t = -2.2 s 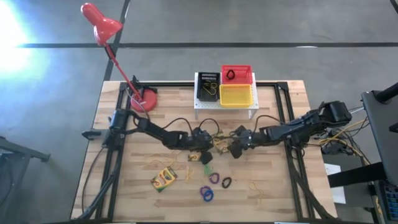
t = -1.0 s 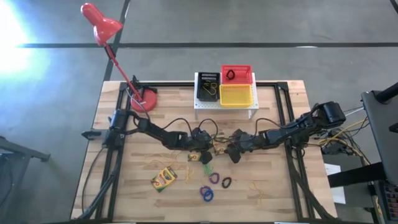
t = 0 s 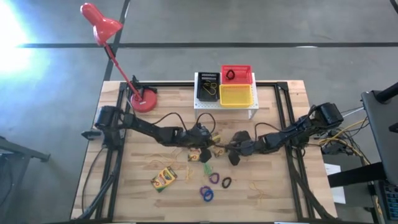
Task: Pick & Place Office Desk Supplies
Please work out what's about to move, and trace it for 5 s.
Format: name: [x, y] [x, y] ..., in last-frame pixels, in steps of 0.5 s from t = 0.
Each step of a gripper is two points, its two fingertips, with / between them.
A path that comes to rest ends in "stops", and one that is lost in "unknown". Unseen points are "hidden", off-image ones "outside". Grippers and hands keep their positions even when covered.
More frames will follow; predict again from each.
yellow crayon box: [216, 146] [215, 152] [215, 151] [215, 151] [219, 150] [223, 150] [225, 152] [223, 151] [218, 150] stops
robot's left gripper: [215, 143]/[215, 143] [209, 144]/[209, 144] [207, 146]/[207, 147] [210, 145]/[210, 145] [214, 146]/[214, 146] [222, 151]/[222, 151] [224, 155]/[224, 155] [229, 152]/[229, 152] [215, 151]/[215, 151] [209, 147]/[209, 148] [211, 147]/[211, 148]
robot's right gripper: [225, 147]/[225, 147] [225, 147]/[225, 147] [225, 159]/[226, 158] [226, 160]/[227, 157] [225, 157]/[226, 156] [225, 157]/[225, 155] [223, 155]/[224, 154] [224, 156]/[224, 155] [224, 156]/[224, 155] [224, 162]/[224, 160] [223, 163]/[221, 156]

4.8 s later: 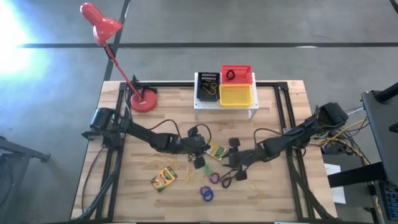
yellow crayon box: [215, 150] [215, 150] [218, 152] [222, 155] [224, 156] [223, 155] [222, 153] [215, 150] stops
robot's left gripper: [210, 147]/[211, 148] [210, 147]/[211, 148] [203, 142]/[203, 142] [212, 157]/[211, 163] [218, 150]/[218, 159] [219, 154]/[219, 161] [212, 155]/[212, 157] [207, 153]/[207, 155] [204, 154]/[205, 156] stops
robot's right gripper: [222, 164]/[221, 158] [222, 157]/[220, 152] [221, 157]/[221, 157] [228, 160]/[228, 160] [227, 157]/[227, 157] [226, 154]/[226, 154] [230, 152]/[230, 149] [217, 155]/[217, 145] [209, 155]/[209, 146] [213, 158]/[212, 146] [206, 157]/[206, 150]

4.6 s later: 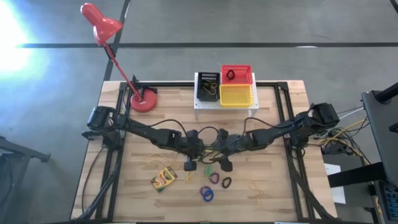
yellow crayon box: [211, 151] [213, 147] [216, 144] [227, 120] [240, 91] [236, 92] [236, 94] [236, 98] stops
robot's left gripper: [202, 153]/[202, 155] [202, 153]/[202, 155] [202, 147]/[201, 152] [195, 133]/[197, 139] [192, 136]/[194, 142] stops
robot's right gripper: [209, 159]/[209, 147] [206, 156]/[206, 150] [211, 151]/[211, 150] [237, 108]/[237, 107] [241, 89]/[241, 89] [233, 90]/[234, 90] [234, 91]/[239, 90] [234, 98]/[238, 94] [228, 169]/[228, 162] [226, 187]/[223, 178] [234, 176]/[233, 174]

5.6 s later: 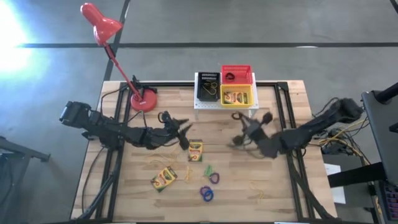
black hair tie: [237, 116] [237, 103] [237, 90] [238, 77] stops
yellow rubber band: [256, 191] [256, 191] [256, 191] [256, 191] [256, 191] [256, 191] hidden hidden hidden [235, 142] [223, 128]
robot's left gripper: [190, 120]/[193, 124] [178, 89]/[183, 92] [179, 81]/[183, 84] [190, 93]/[193, 97] [197, 110]/[199, 115] [197, 110]/[199, 115] [197, 111]/[198, 116] [197, 111]/[198, 116] [196, 112]/[198, 117] [199, 120]/[200, 125] [202, 124]/[202, 131]
robot's right gripper: [240, 113]/[240, 113] [241, 66]/[242, 66] [239, 70]/[240, 70] [238, 77]/[240, 75] [232, 138]/[232, 135] [254, 179]/[257, 177] [254, 191]/[257, 186] [259, 192]/[261, 188] [250, 183]/[250, 183] [239, 141]/[239, 141] [223, 131]/[223, 131]

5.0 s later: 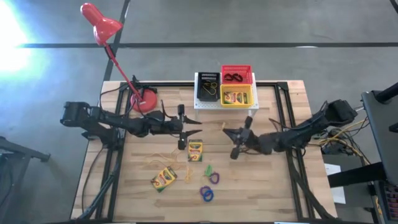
yellow rubber band: [223, 128] [218, 127] [214, 124] [211, 110] [208, 96] [206, 86] [207, 88] [208, 91] stops
robot's left gripper: [202, 124]/[202, 131] [211, 128]/[211, 136] [214, 130]/[214, 135] [213, 131]/[213, 131] [213, 83]/[213, 83] [202, 82]/[203, 85] [203, 86]/[205, 91] [203, 103]/[204, 108] [208, 142]/[208, 148] stops
robot's right gripper: [223, 131]/[223, 131] [214, 128]/[214, 128] [213, 130]/[213, 130] [217, 134]/[218, 133] [223, 133]/[224, 132] [221, 135]/[222, 134] [221, 135]/[221, 134] [220, 137]/[220, 136] [227, 184]/[227, 183] [223, 187]/[222, 185] [217, 179]/[212, 173]

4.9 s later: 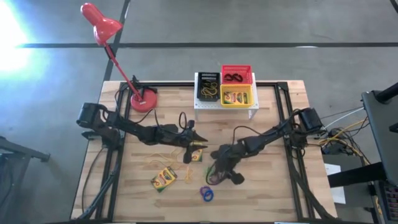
purple hair tie: [214, 178] [215, 178] [221, 176] [235, 154] [234, 79] stops
robot's left gripper: [208, 142]/[207, 147] [208, 142]/[207, 147] [207, 142]/[207, 147] [207, 139]/[207, 144] [207, 138]/[207, 143] [207, 136]/[207, 141] [207, 136]/[207, 142] [202, 135]/[202, 140] [184, 143]/[184, 148] [185, 150]/[185, 150] [185, 149]/[185, 149]
robot's right gripper: [219, 183]/[215, 177] [215, 176]/[212, 171] [222, 173]/[222, 173] [230, 163]/[230, 163] [239, 75]/[240, 74] [242, 76]/[243, 75] [240, 81]/[243, 77] [228, 139]/[228, 135] [217, 147]/[218, 143] [206, 152]/[208, 146] [203, 151]/[205, 145]

